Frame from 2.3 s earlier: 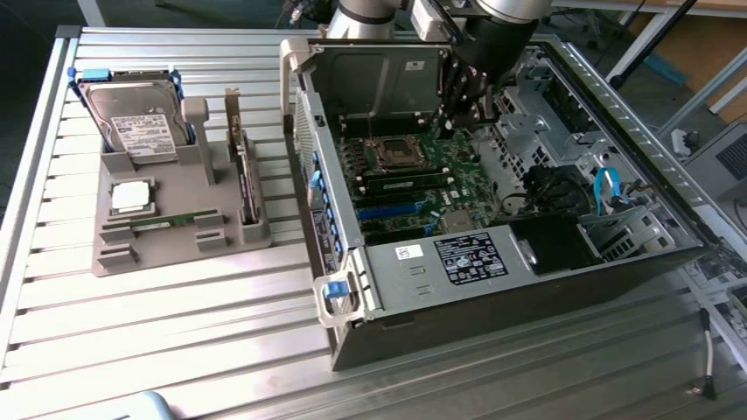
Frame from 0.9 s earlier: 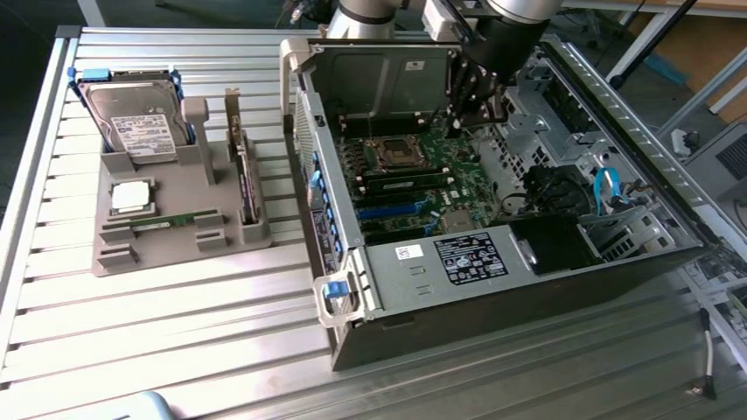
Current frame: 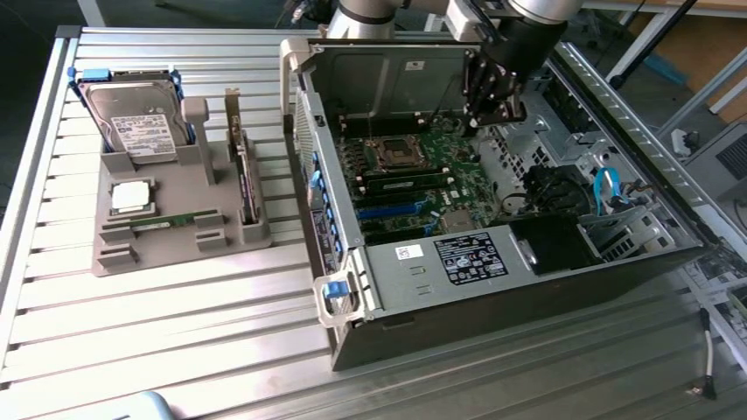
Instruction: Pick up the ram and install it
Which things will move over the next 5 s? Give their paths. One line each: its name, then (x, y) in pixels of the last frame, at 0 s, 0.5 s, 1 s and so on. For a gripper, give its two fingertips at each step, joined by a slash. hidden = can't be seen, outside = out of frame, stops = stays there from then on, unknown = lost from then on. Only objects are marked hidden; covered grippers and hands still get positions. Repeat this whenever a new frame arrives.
black robot gripper: (467, 136)/(466, 131) (471, 137)/(470, 131) (472, 137)/(471, 132) (472, 139)/(470, 133) (470, 142)/(469, 136) (469, 144)/(467, 138) (467, 146)/(466, 140) (466, 149)/(465, 143) (465, 151)/(464, 146) stops

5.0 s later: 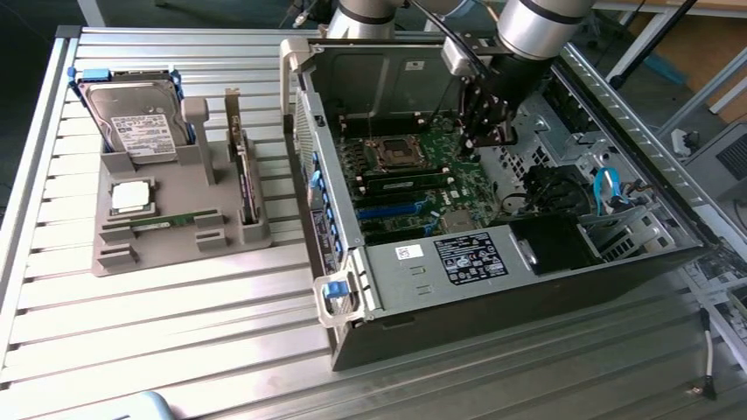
black robot gripper: (462, 156)/(461, 150) (461, 159)/(460, 153) (459, 162)/(458, 156) (458, 164)/(457, 158) (457, 165)/(456, 160) (456, 167)/(455, 161) (455, 169)/(454, 163) stops

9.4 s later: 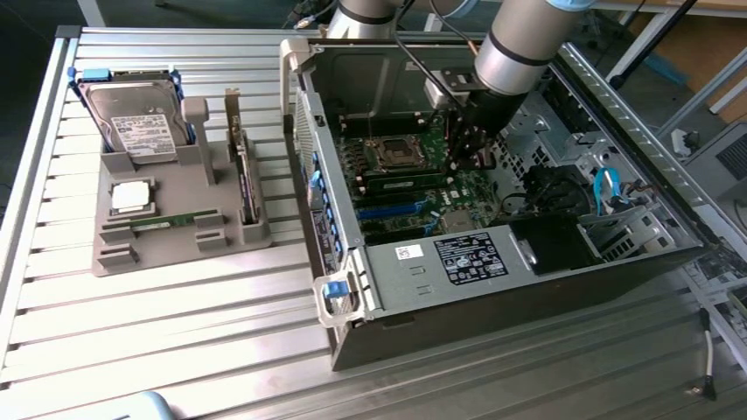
black robot gripper: (448, 175)/(447, 169) (448, 175)/(447, 169) (448, 174)/(447, 169) (449, 173)/(448, 167) (451, 170)/(450, 164) (453, 165)/(452, 160) (455, 161)/(454, 155) (456, 160)/(455, 154) (451, 160)/(450, 154) (441, 161)/(440, 155) (432, 162)/(431, 156)

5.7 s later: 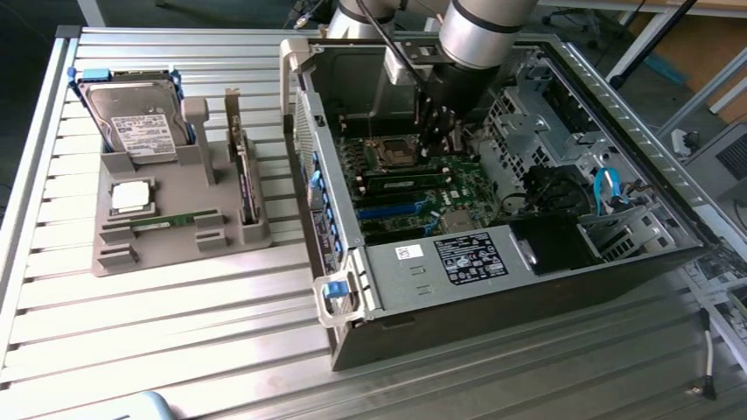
black robot gripper: (420, 163)/(419, 157) (413, 165)/(412, 159) (406, 166)/(405, 160) (400, 167)/(399, 161) (394, 167)/(393, 162) (390, 169)/(389, 163) (389, 171)/(388, 166) stops

